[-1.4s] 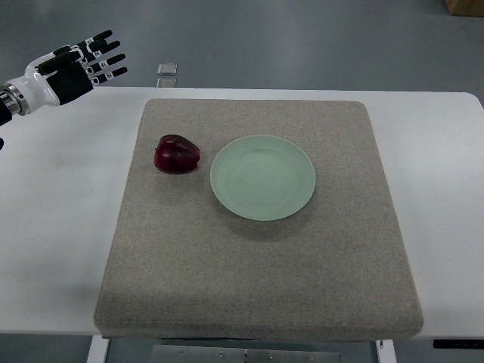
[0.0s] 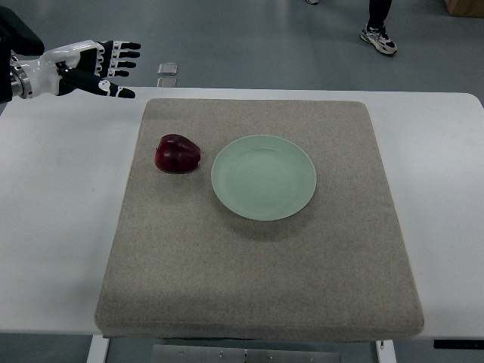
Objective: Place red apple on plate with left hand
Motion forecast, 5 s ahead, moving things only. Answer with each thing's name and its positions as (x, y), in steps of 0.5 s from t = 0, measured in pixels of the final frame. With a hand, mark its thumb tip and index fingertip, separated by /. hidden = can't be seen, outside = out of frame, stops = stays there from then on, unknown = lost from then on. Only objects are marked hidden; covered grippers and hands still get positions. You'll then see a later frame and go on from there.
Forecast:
red apple: (177, 154) (177, 154) (177, 154) (177, 154) (177, 154) (169, 135) (219, 136) (245, 152) (253, 171) (253, 176) (253, 179)
black and white robot hand: (134, 95)/(139, 46) (145, 128)/(164, 80) (157, 160)/(190, 114) (166, 176)/(204, 132) (172, 178)/(206, 144) (168, 158)/(193, 132) (215, 160)/(245, 134) (240, 176)/(270, 152) (248, 193)/(278, 171) (237, 189)/(280, 156) (218, 165)/(257, 120)

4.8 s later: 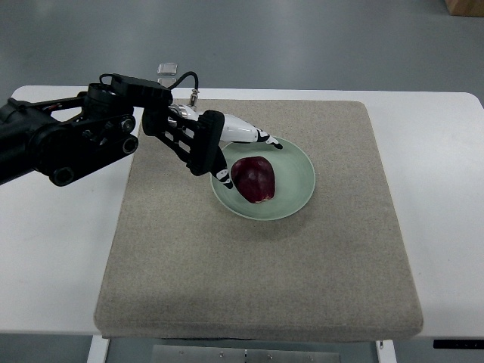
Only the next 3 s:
black and white robot hand: (231, 187)/(281, 147) (203, 140)/(230, 88) (178, 99)/(185, 44) (140, 69)/(147, 28) (92, 54)/(119, 27) (99, 56)/(133, 37) (95, 55)/(129, 36)

